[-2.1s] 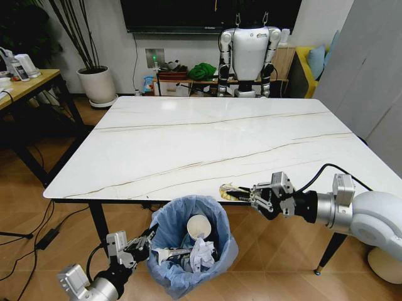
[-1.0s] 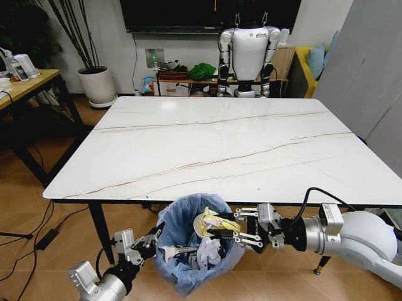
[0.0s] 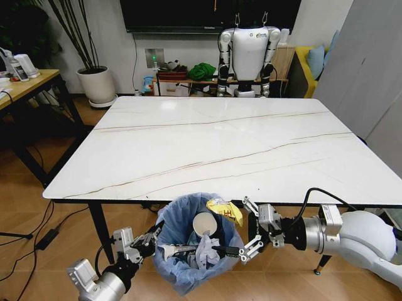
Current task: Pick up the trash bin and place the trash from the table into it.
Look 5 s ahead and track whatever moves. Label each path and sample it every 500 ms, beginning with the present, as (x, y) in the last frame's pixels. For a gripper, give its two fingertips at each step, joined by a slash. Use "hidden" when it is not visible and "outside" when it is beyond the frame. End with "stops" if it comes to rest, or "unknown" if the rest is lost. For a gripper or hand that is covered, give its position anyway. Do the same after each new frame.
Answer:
trash bin with blue liner: (198, 243) (197, 242) (195, 245) (190, 250) (181, 251) (177, 251) (173, 251) stops
yellow snack wrapper: (225, 211) (222, 222) (218, 233) (212, 241) (203, 243) (199, 242) (194, 242) stops
paper cup: (205, 226) (204, 226) (202, 230) (196, 236) (187, 238) (183, 237) (179, 237) stops
crumpled white paper: (207, 252) (206, 252) (204, 256) (198, 262) (190, 264) (187, 262) (184, 260) stops
white and black tube-like package: (178, 250) (178, 250) (177, 254) (171, 260) (163, 261) (161, 260) stops
robot's left gripper: (161, 223)/(161, 223) (160, 221)/(160, 221) (157, 225)/(157, 225) (154, 235)/(154, 235) (144, 232)/(144, 232) (129, 230)/(129, 230) (132, 231)/(132, 231) (139, 233)/(139, 233) stops
robot's right gripper: (219, 208)/(215, 246) (220, 215)/(216, 253) (240, 163)/(228, 190) (303, 119)/(282, 133) (376, 150)/(346, 158) (375, 167)/(347, 172) (376, 175)/(349, 177) (378, 177)/(351, 178) (379, 178)/(353, 178) (390, 184)/(362, 184) (395, 194)/(367, 194)

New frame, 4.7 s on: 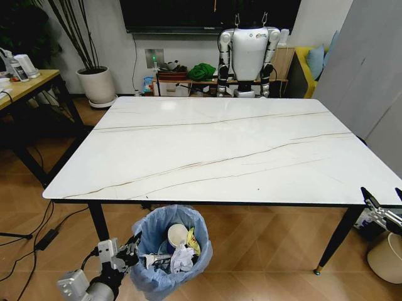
robot's right gripper: (394, 189)/(365, 190) (395, 195)/(367, 195) (393, 195)/(365, 195) (392, 195)/(364, 195) (391, 195)/(363, 195) (391, 196)/(363, 196) (391, 198)/(363, 198) (382, 201)/(355, 201) (382, 202)/(355, 202) (379, 203)/(353, 203) (376, 203)/(350, 203)

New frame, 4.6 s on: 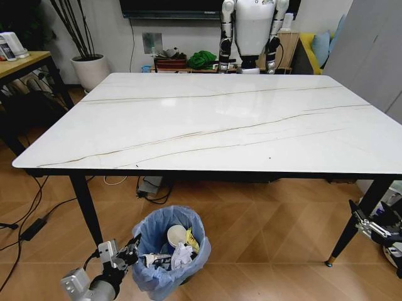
robot's right gripper: (379, 203)/(352, 203) (376, 203)/(350, 203) (375, 204)/(349, 204) (369, 206)/(343, 207) (370, 211)/(342, 212) (374, 215)/(344, 214) (366, 217)/(338, 216) stops

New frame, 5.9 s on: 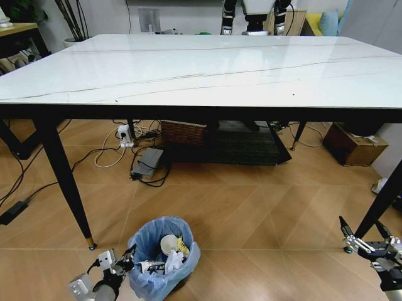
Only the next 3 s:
robot's left gripper: (133, 247)/(133, 247) (132, 246)/(132, 246) (130, 245)/(133, 244) (125, 245)/(139, 239) (117, 234)/(141, 227) (107, 224)/(134, 219) (109, 224)/(137, 222)
robot's right gripper: (371, 218)/(343, 218) (371, 217)/(342, 218) (370, 218)/(342, 218) (371, 217)/(342, 218) (376, 212)/(347, 210) (381, 211)/(352, 207) (377, 224)/(346, 221)

